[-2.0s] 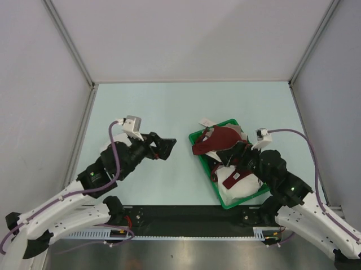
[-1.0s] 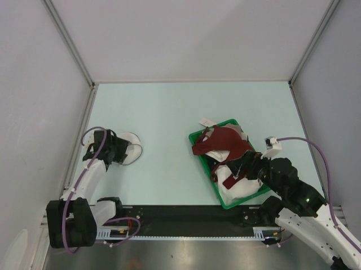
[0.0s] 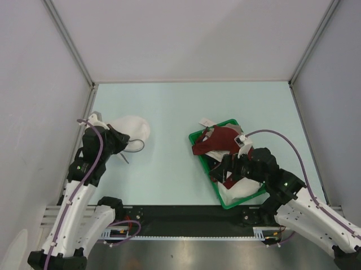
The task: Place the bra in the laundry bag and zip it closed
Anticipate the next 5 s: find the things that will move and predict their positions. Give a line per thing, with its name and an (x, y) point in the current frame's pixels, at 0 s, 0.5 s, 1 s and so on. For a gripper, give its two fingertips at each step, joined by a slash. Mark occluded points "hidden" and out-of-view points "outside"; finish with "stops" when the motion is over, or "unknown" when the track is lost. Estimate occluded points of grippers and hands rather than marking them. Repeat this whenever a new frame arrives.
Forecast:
white mesh laundry bag: (130, 134) (130, 137) (145, 165) (144, 165) (144, 166) (144, 167) (147, 168) (152, 166) (158, 166) (164, 164) (164, 164)
robot's left gripper: (128, 136)/(128, 136) (126, 141)/(126, 141) (147, 165)/(158, 163) (129, 152)/(131, 151) (139, 164)/(140, 163) (143, 163)/(144, 162) (152, 163)/(153, 161) (148, 167)/(151, 163) (136, 164)/(146, 155) (135, 178)/(141, 169) (138, 171)/(138, 171)
robot's right gripper: (209, 173)/(222, 168) (198, 175)/(210, 169) (193, 174)/(206, 168) (168, 159)/(182, 154) (145, 169)/(157, 162) (155, 164)/(155, 164) (152, 157)/(152, 157) (160, 154)/(160, 154) (170, 156)/(170, 156) (173, 154)/(173, 154) (173, 154)/(173, 154)

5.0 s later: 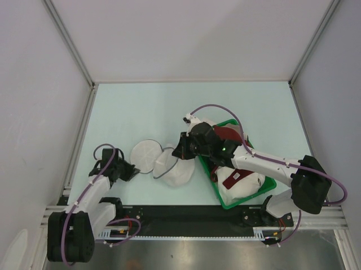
white mesh laundry bag: (164, 164) (162, 162) (161, 160) (159, 159) (160, 160) (161, 161) (161, 161) (161, 161) (157, 153) (153, 147) (148, 159)
robot's left gripper: (138, 171)/(138, 171) (129, 143)/(129, 143) (136, 147)/(136, 147) (137, 144)/(137, 144) (148, 147)/(148, 147) (148, 148)/(148, 148) (148, 148)/(148, 148) (148, 148)/(148, 148) (139, 144)/(139, 144) (130, 139)/(130, 139) (114, 167)/(125, 155)
robot's right gripper: (173, 154)/(173, 154) (174, 154)/(174, 154) (174, 152)/(182, 150) (157, 155)/(158, 155) (150, 163)/(150, 163) (158, 161)/(166, 159) (164, 151)/(177, 147) (171, 161)/(180, 158) (174, 149)/(174, 149) (168, 137)/(168, 137) (161, 148)/(166, 147)

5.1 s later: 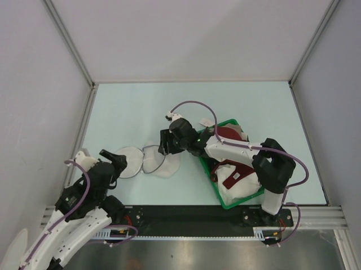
dark red bra: (228, 149) (227, 149) (228, 150) (228, 151) (229, 151) (230, 151) (231, 150) (231, 145) (231, 140) (224, 140) (217, 140)
robot's left gripper: (112, 169)/(124, 156) (139, 146)/(151, 141) (209, 147)/(222, 155) (209, 147)/(216, 153) (209, 143)/(215, 148) (211, 146)/(218, 152) (215, 145)/(215, 145) (219, 135)/(219, 135) (220, 124)/(220, 124) (217, 118)/(217, 118) (208, 112)/(208, 112)
robot's right gripper: (159, 150)/(168, 148) (188, 145)/(206, 141) (233, 152)/(252, 158) (245, 154)/(263, 163) (245, 157)/(263, 167) (245, 158)/(263, 168) (246, 159)/(264, 169) (243, 160)/(261, 168) (239, 155)/(258, 160) (225, 140)/(243, 144) (221, 144)/(236, 141)

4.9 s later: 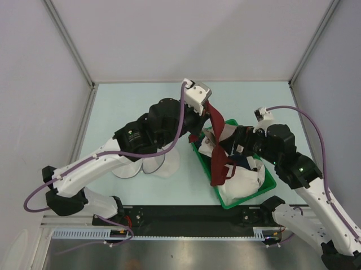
dark red bra: (217, 141) (214, 139) (210, 138) (210, 137) (211, 135) (212, 132) (213, 144) (218, 163) (210, 166) (198, 162) (192, 165)
robot's left gripper: (210, 114)/(210, 114) (208, 111)/(208, 111) (205, 115)/(205, 115) (199, 120)/(199, 120) (200, 134)/(200, 134) (194, 132)/(209, 145) (188, 116)/(199, 133) (208, 144)/(203, 162) (207, 172)/(207, 173) (189, 167)/(189, 167) (182, 173)/(182, 173)
robot's right gripper: (220, 142)/(237, 141) (214, 153)/(227, 145) (202, 147)/(215, 144) (216, 136)/(217, 136) (212, 119)/(213, 119) (211, 110)/(211, 110) (209, 129)/(209, 129) (211, 155)/(210, 154) (209, 158)/(208, 157) (216, 154)/(224, 145) (219, 163)/(217, 146)

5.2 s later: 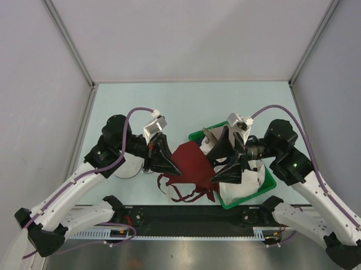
dark red bra: (191, 168) (192, 167) (194, 166) (196, 159) (195, 162) (191, 182) (189, 190) (187, 194) (186, 198) (183, 198) (187, 172)
robot's left gripper: (182, 172)/(182, 172) (184, 175)/(184, 175) (190, 171)/(189, 173) (193, 159)/(187, 172) (189, 157)/(189, 172) (192, 157)/(191, 169) (186, 145)/(192, 150) (145, 137)/(155, 135) (141, 141)/(152, 138) (140, 141)/(151, 138) (145, 131)/(157, 131)
robot's right gripper: (210, 178)/(204, 159) (199, 180)/(195, 160) (188, 183)/(184, 175) (184, 175)/(184, 172) (191, 160)/(191, 158) (184, 162)/(183, 158) (183, 156)/(184, 155) (182, 230)/(185, 213) (175, 241)/(174, 218) (171, 223)/(171, 223) (173, 161)/(173, 161)

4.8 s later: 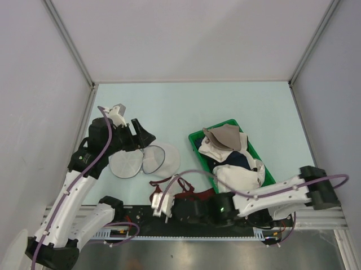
dark red bra: (182, 197) (194, 138) (198, 103) (195, 76) (178, 108) (162, 117) (166, 118) (166, 118) (164, 113) (160, 102) (156, 97)
robot's left gripper: (141, 139)/(154, 137) (146, 123)/(158, 122) (149, 121)/(160, 117) (139, 119)/(151, 113) (129, 130)/(140, 121) (129, 139)/(139, 126) (139, 135)/(149, 122) (151, 133)/(155, 126) (151, 121)/(151, 121) (149, 107)/(149, 107) (148, 98)/(148, 98)
robot's right gripper: (165, 209)/(165, 209) (190, 121)/(190, 121) (191, 87)/(191, 87) (193, 63)/(193, 63) (154, 124)/(154, 124) (153, 125)/(163, 112) (166, 99)/(181, 98) (172, 102)/(185, 110) (173, 104)/(182, 116) (177, 108)/(183, 122) (176, 101)/(177, 116)

